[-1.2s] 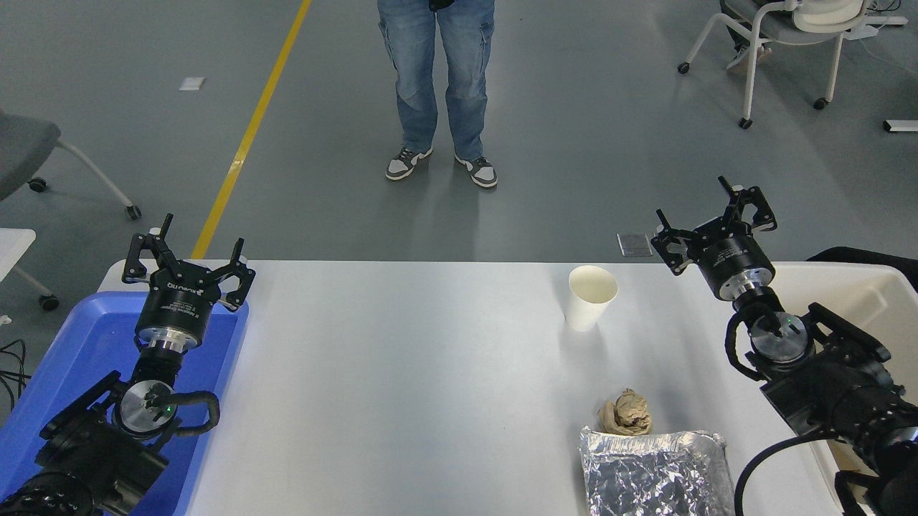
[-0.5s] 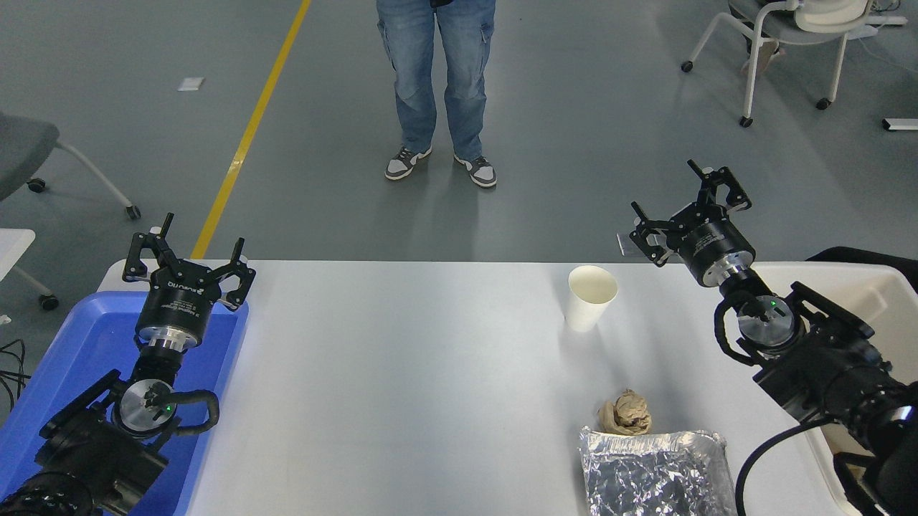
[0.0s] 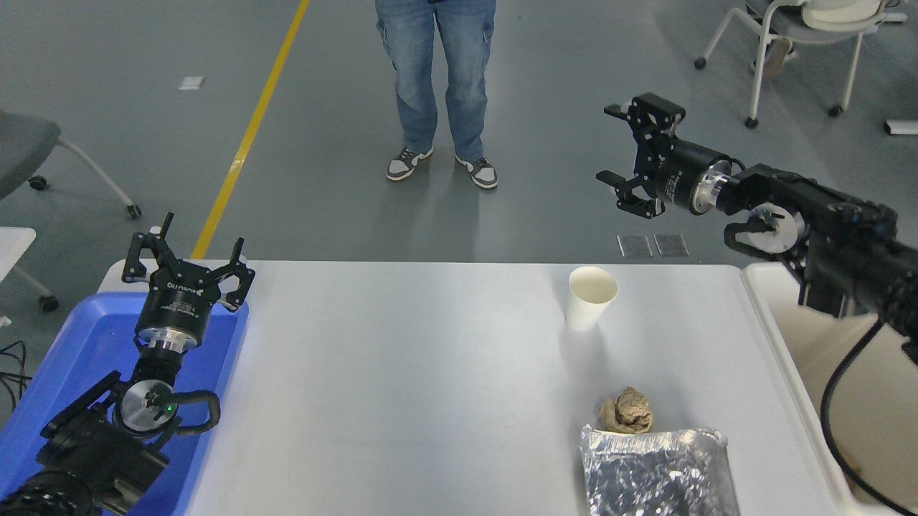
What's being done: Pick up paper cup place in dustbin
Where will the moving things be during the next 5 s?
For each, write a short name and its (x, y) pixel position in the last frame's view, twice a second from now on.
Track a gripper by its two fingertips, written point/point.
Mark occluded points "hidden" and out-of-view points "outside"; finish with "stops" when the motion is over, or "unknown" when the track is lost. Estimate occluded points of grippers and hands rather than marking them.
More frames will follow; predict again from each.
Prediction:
white paper cup: (591, 298) (591, 298) (591, 298) (591, 298) (591, 298) (591, 298) (590, 298) (585, 300) (583, 292) (593, 259) (615, 219)
robot's right gripper: (596, 114)/(596, 173) (572, 272)/(629, 277) (610, 310)/(685, 302) (573, 276)/(653, 279) (581, 259)/(649, 257) (604, 239)/(661, 237) (595, 283)/(630, 284) (602, 300)/(602, 300) (600, 292)/(600, 292) (628, 255)/(628, 255) (642, 200)/(642, 200)

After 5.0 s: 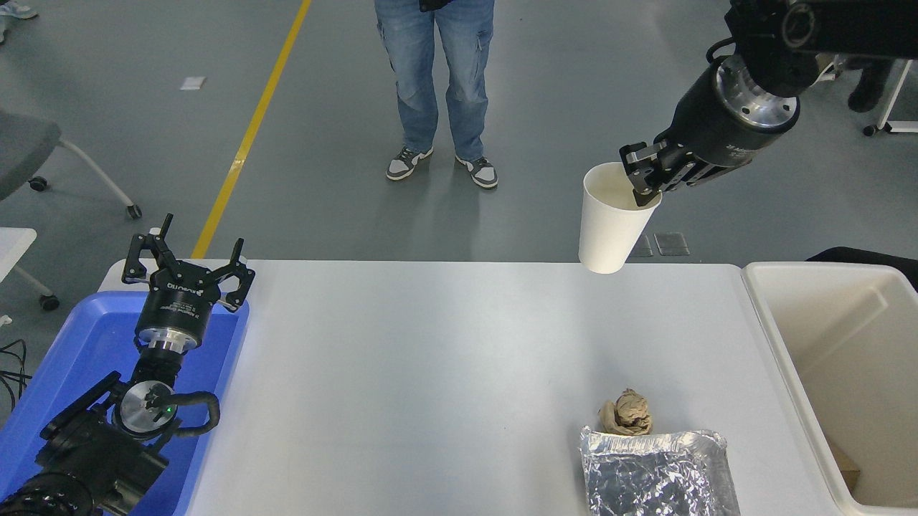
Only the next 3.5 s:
white paper cup: (615, 218) (757, 199) (904, 249) hidden (881, 373) hidden hidden hidden
robot's right gripper: (643, 199)/(643, 199) (800, 182)/(800, 182) outside outside (872, 380)/outside (841, 340)/(905, 367) (728, 239)/(790, 243) (591, 215)/(658, 220)

